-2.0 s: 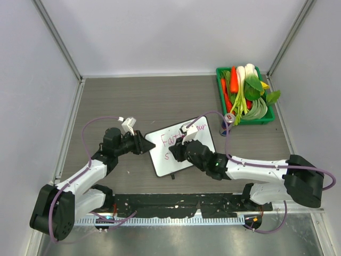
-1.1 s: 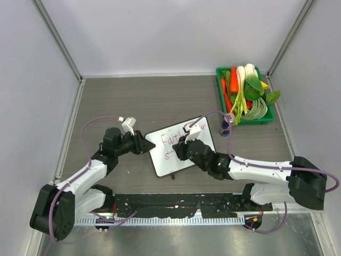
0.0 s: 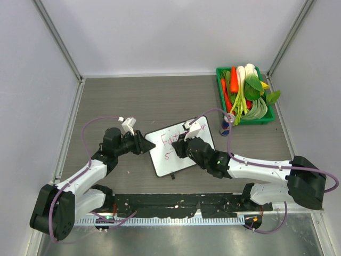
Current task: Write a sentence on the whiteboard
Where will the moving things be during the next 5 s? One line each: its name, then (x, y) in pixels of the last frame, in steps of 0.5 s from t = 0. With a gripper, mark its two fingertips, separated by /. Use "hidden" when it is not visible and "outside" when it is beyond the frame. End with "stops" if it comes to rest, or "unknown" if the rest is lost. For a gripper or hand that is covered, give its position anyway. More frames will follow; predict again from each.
magenta marker: (178, 138) (179, 142) (181, 145) (181, 145) (182, 143) (184, 138) (182, 140) (183, 141) (183, 140) (184, 141) (184, 144)
robot's right gripper: (173, 143)/(175, 143) (175, 147)/(177, 146) (176, 150)/(178, 149) (176, 150)/(178, 149) (178, 149)/(180, 148) (178, 141)/(180, 140) (178, 143)/(180, 143) (178, 146)/(180, 145) (178, 145)/(180, 144) (179, 146)/(182, 145) (180, 149)/(182, 148)

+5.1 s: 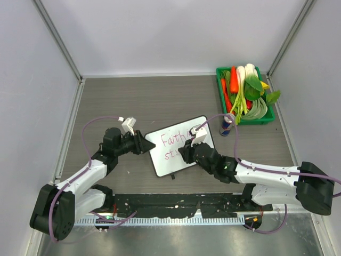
robot's right gripper: (180, 149)/(182, 148) (180, 148)/(182, 147) (179, 145)/(181, 144) (180, 143)/(182, 143) (181, 144)/(183, 143) (181, 143)/(184, 142) (181, 147)/(184, 146) (182, 146)/(185, 145) (184, 143)/(187, 142) (182, 144)/(184, 143) (182, 146)/(184, 145)

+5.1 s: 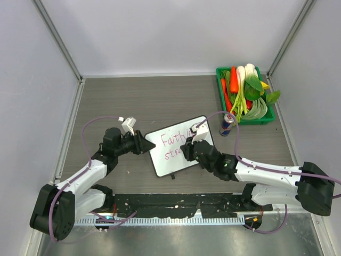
magenta marker: (186, 142) (189, 142) (191, 140) (191, 137) (190, 136) (190, 138) (191, 140) (192, 142) (192, 140) (192, 138) (192, 138)
robot's right gripper: (182, 146)/(185, 146) (184, 147)/(187, 146) (187, 145)/(189, 145) (185, 140)/(187, 139) (186, 140)/(188, 139) (185, 142)/(188, 141) (186, 144)/(189, 143) (187, 146)/(189, 146) (186, 144)/(188, 144) (187, 141)/(190, 141) (188, 141)/(190, 141)

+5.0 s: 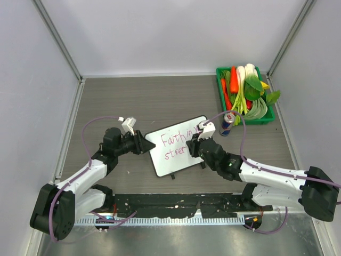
magenta marker: (192, 138) (194, 140) (195, 141) (200, 139) (202, 139) (202, 140) (197, 139) stops
robot's right gripper: (188, 141)/(190, 141) (189, 144)/(192, 144) (191, 145)/(193, 145) (193, 141)/(196, 141) (195, 141)/(197, 140) (195, 142)/(197, 142) (190, 143)/(192, 143) (190, 141)/(192, 140) (192, 140)/(194, 139) (191, 140)/(193, 139) (191, 143)/(193, 142)

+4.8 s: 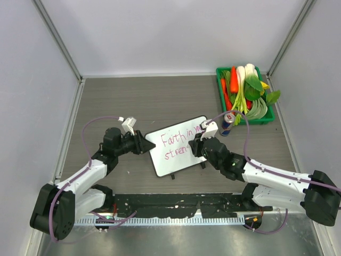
magenta marker: (195, 138) (196, 139) (197, 139) (197, 138) (199, 140) (198, 142) (196, 143) (201, 135) (201, 134) (201, 134) (204, 134)
robot's right gripper: (191, 142)/(193, 141) (192, 143)/(194, 143) (192, 141)/(195, 141) (192, 140)/(195, 140) (194, 144)/(196, 144) (193, 147)/(195, 146) (190, 149)/(192, 148) (194, 139)/(196, 139) (195, 138)/(197, 138) (195, 139)/(197, 138) (198, 138)/(200, 138)

